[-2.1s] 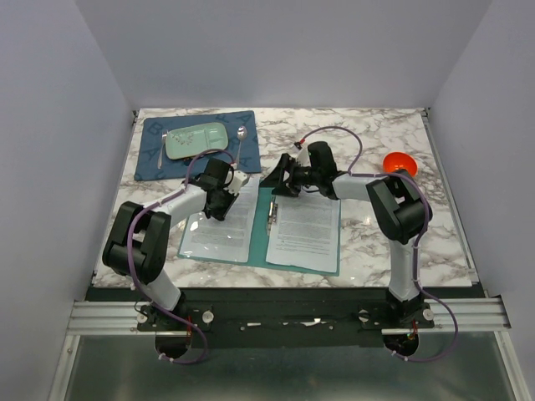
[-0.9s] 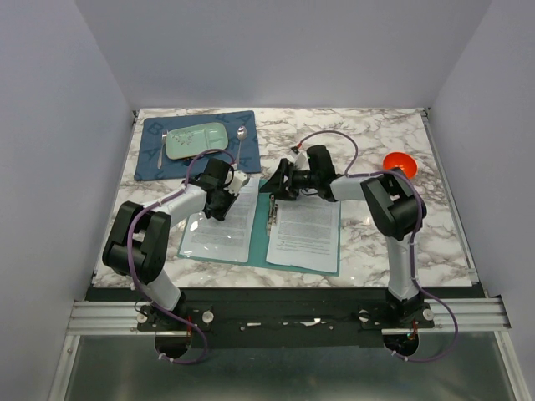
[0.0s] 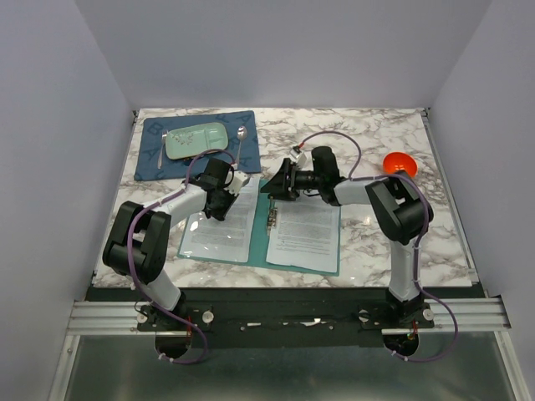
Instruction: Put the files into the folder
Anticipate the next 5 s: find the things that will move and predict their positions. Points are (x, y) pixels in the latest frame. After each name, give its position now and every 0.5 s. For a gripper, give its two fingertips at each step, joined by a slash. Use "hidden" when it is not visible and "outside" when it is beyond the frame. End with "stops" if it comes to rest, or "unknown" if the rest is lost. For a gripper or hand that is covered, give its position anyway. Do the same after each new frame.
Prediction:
robot's left gripper: (219, 214)/(223, 217) (218, 216)/(222, 218) (215, 213)/(220, 217) (227, 182)/(248, 194) (253, 177)/(275, 188) (262, 186)/(284, 196) (262, 192)/(284, 201) (262, 192)/(283, 202) (261, 194)/(281, 204) (261, 198)/(281, 209) (261, 199)/(281, 210)
robot's right gripper: (261, 191)/(268, 198) (259, 199)/(265, 204) (260, 209)/(264, 210) (270, 206)/(270, 206) (264, 208)/(264, 208) (268, 213)/(268, 213) (267, 208)/(267, 208) (257, 210)/(257, 210) (257, 217)/(257, 217) (256, 226)/(256, 226) (258, 231)/(258, 231)

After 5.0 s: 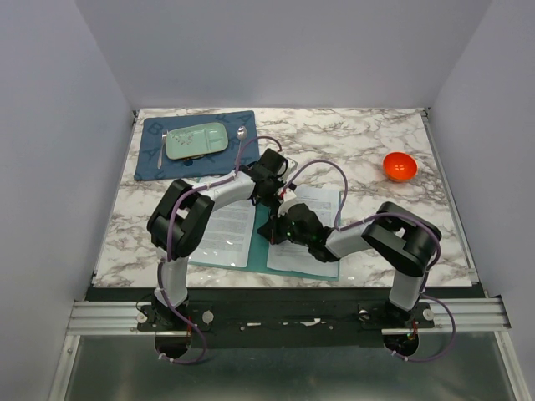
robot's left gripper: (261, 199)/(281, 210) (262, 199)/(281, 211) (261, 199)/(280, 211) (259, 198)/(278, 209) (259, 197)/(277, 209) (259, 198)/(278, 210) (259, 199)/(279, 213) (247, 170)/(269, 182) (180, 196)/(202, 200) (182, 207)/(200, 210) (183, 209)/(201, 212)
robot's right gripper: (258, 231)/(258, 231) (258, 235)/(258, 235) (256, 235)/(256, 235) (253, 234)/(253, 234) (253, 235)/(253, 235) (259, 226)/(259, 226) (266, 223)/(269, 223) (268, 214)/(282, 212) (271, 218)/(288, 215) (333, 230)/(353, 236) (318, 218)/(331, 226)

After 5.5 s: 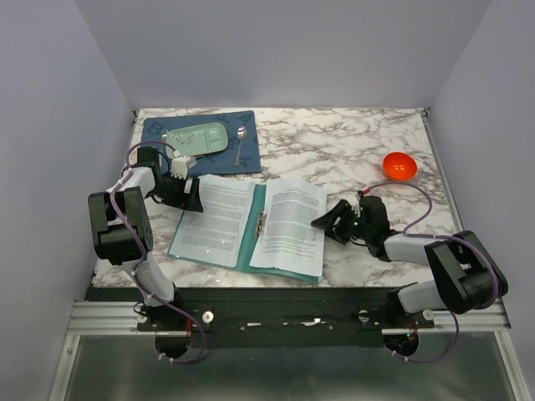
teal folder: (252, 228) (254, 235) (254, 236) (255, 236) (255, 236) (256, 236) (255, 236) (256, 234) (261, 218) (262, 211) (257, 215)
clipped printed sheets: (292, 226) (294, 241) (294, 241) (294, 242) (295, 243) (297, 244) (296, 244) (296, 241) (298, 219) (300, 211) (294, 218)
printed sheet in clear sleeve: (215, 221) (214, 222) (215, 222) (215, 222) (215, 222) (215, 222) (215, 222) (216, 221) (222, 210) (226, 206) (228, 205)
robot's left gripper: (186, 205)/(203, 210) (186, 205)/(204, 209) (188, 205)/(205, 210) (187, 205)/(204, 209) (186, 207)/(203, 210) (185, 207)/(202, 210) (185, 207)/(202, 210) (184, 208)/(201, 211) (177, 206)/(197, 208) (177, 202)/(195, 203) (188, 188)/(201, 189)
robot's right gripper: (312, 223)/(321, 231) (312, 235)/(316, 244) (310, 225)/(311, 232) (324, 206)/(341, 218) (328, 260)/(345, 274) (317, 274)/(330, 286) (316, 283)/(327, 294) (310, 275)/(314, 280) (311, 246)/(311, 246) (316, 244)/(316, 244) (311, 256)/(311, 256)

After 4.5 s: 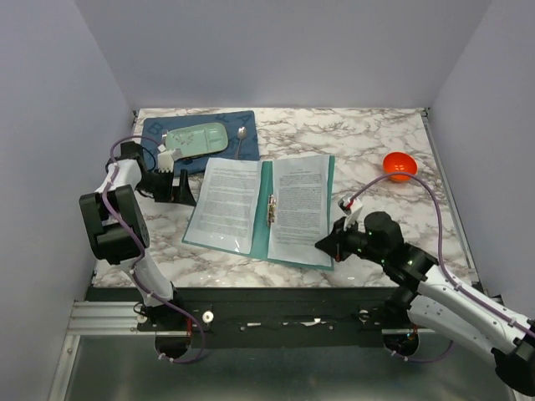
teal folder: (262, 211) (257, 215) (254, 209) (239, 208) (239, 215) (246, 227) (256, 241) (257, 245) (259, 244) stops
clipped printed sheets: (300, 211) (294, 218) (295, 214) (283, 212) (266, 219) hidden hidden hidden hidden hidden hidden
printed sheet in clear sleeve: (226, 206) (228, 205) (225, 201) (211, 200) (208, 208) hidden hidden hidden hidden hidden hidden
robot's left gripper: (177, 202)/(195, 203) (188, 188)/(201, 189) (204, 185)/(211, 185) (203, 181)/(206, 182) (208, 179)/(219, 182) (239, 179)/(248, 184) (222, 189)/(236, 197) (209, 229)/(215, 235) (221, 237)/(229, 246) (241, 220)/(249, 227) (238, 193)/(249, 204)
robot's right gripper: (316, 244)/(316, 244) (311, 256)/(311, 256) (314, 257)/(314, 257) (295, 250)/(295, 250) (283, 247)/(283, 247) (281, 261)/(296, 260) (298, 248)/(319, 251) (291, 245)/(312, 249) (277, 236)/(295, 241) (284, 220)/(303, 227) (293, 206)/(313, 208)

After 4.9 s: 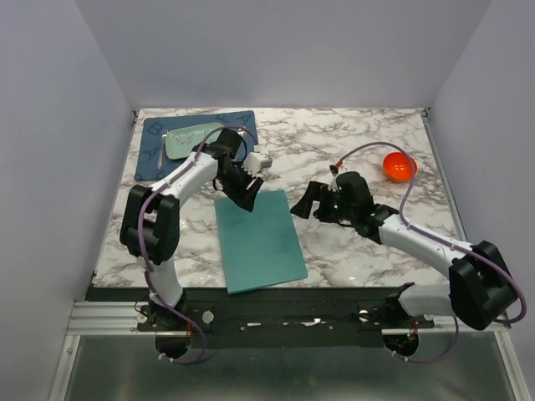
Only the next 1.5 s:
robot's left gripper: (242, 200)/(252, 209) (199, 222)/(211, 234) (209, 227)/(220, 241) (221, 202)/(233, 214)
robot's right gripper: (292, 210)/(312, 213) (295, 218)/(316, 219) (297, 218)/(318, 218) (302, 222)/(324, 223)

